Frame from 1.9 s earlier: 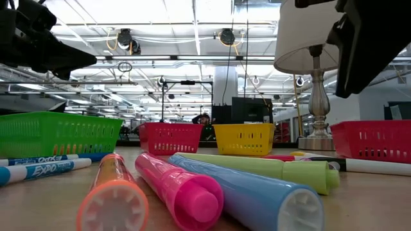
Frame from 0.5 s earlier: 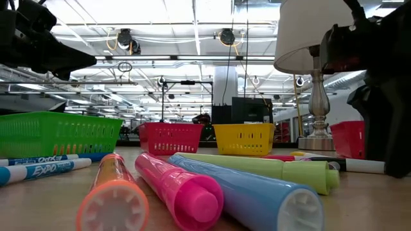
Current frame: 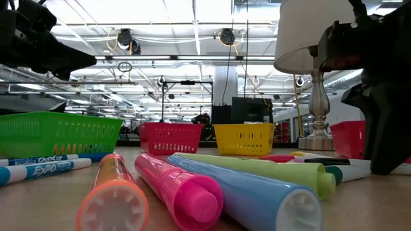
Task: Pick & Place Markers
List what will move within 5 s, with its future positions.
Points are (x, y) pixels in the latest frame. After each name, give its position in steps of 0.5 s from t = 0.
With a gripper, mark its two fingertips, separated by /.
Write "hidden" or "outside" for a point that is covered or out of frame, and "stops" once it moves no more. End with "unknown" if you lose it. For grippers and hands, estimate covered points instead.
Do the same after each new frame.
white marker with black cap: (364, 166) (359, 146) (356, 102) (366, 90) (372, 115) (379, 140) (381, 148) (381, 153) stops
robot's right gripper: (371, 198)/(369, 197) (369, 174)/(368, 173) (348, 95)/(347, 95) (389, 95)/(387, 95) (395, 129)/(392, 128) (391, 134)/(382, 130) (371, 99)/(368, 98) outside (355, 11)/(355, 11) (342, 56)/(342, 56) (345, 57)/(345, 57)

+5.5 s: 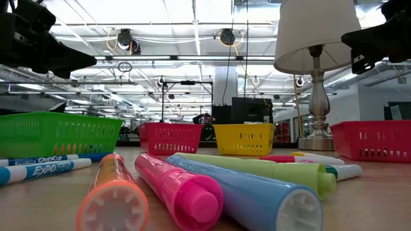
robot's right gripper: (345, 55)/(345, 55) (345, 55)/(345, 55) (345, 55)/(345, 55) (345, 55)/(345, 55) (345, 55)/(345, 55) (345, 55)/(345, 55) (345, 55)/(345, 55) (345, 55)/(345, 55) (345, 33)/(345, 33) (334, 47)/(334, 47) (333, 55)/(333, 55)

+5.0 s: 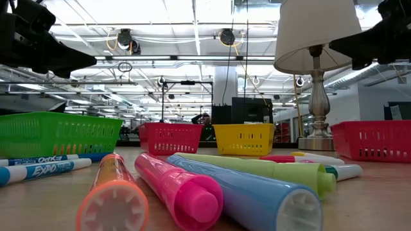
orange highlighter: (113, 191) (113, 191) (113, 191) (113, 191) (113, 191) (113, 191) (113, 191) (113, 191) (116, 163) (118, 135) hidden
robot's left gripper: (96, 61)/(94, 60) (97, 46)/(95, 44) (103, 24)/(103, 23) (139, 3)/(138, 1) outside (145, 100)/(75, 95) (139, 147)/(82, 159) (142, 152)/(92, 163) (121, 200)/(65, 215) (99, 195)/(78, 201) outside
robot's right gripper: (333, 55)/(333, 55) (332, 55)/(332, 55) (331, 46)/(331, 46) (331, 42)/(331, 42) (331, 43)/(331, 43) (331, 44)/(331, 44) (331, 45)/(331, 45) stops

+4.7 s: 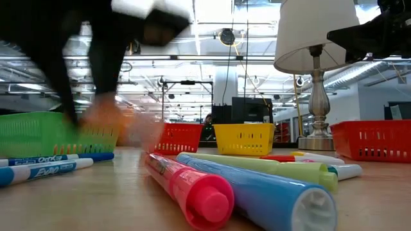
orange highlighter: (119, 124) hidden (55, 23) (52, 46) (60, 96) (66, 110) (66, 113) (69, 128) (71, 135) stops
robot's left gripper: (103, 132)/(85, 135) outside (57, 23)/(49, 20) (53, 59)/(45, 57) (59, 104)/(53, 104) (64, 115)/(58, 116) (65, 120)/(56, 120) (68, 120)/(55, 120) (90, 80)/(78, 77) (108, 15)/(107, 15) (99, 34)/(99, 34)

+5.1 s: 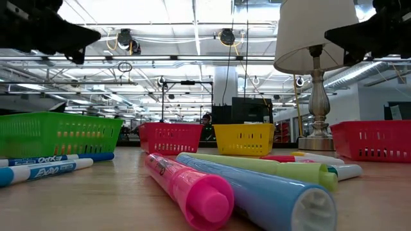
robot's left gripper: (100, 35)/(99, 35) (101, 51)/(101, 51) (101, 54)/(100, 53) (102, 53)/(100, 51) stops
robot's right gripper: (328, 46)/(328, 46) (339, 19)/(339, 19) (338, 17)/(338, 17) (338, 19)/(338, 19) (338, 20)/(338, 20) (333, 24)/(333, 24) (325, 37)/(325, 37) (325, 37)/(325, 37) (325, 32)/(325, 32) stops

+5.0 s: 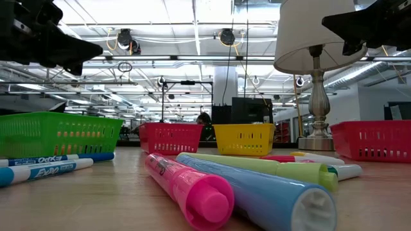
robot's left gripper: (102, 50)/(100, 48) (102, 50)/(100, 49) (102, 51)/(100, 49) (102, 50)/(100, 49) (102, 50)/(100, 49) (102, 50)/(100, 49) (102, 50)/(100, 48) (102, 50)/(100, 49) (103, 51)/(101, 50) (102, 60)/(100, 59) (102, 61)/(100, 59)
robot's right gripper: (325, 32)/(325, 32) (326, 26)/(326, 26) (325, 31)/(325, 31) (312, 26)/(312, 26) outside outside outside (13, 99)/(14, 99) (19, 94)/(21, 92) (44, 115)/(38, 108) (35, 159)/(30, 151)

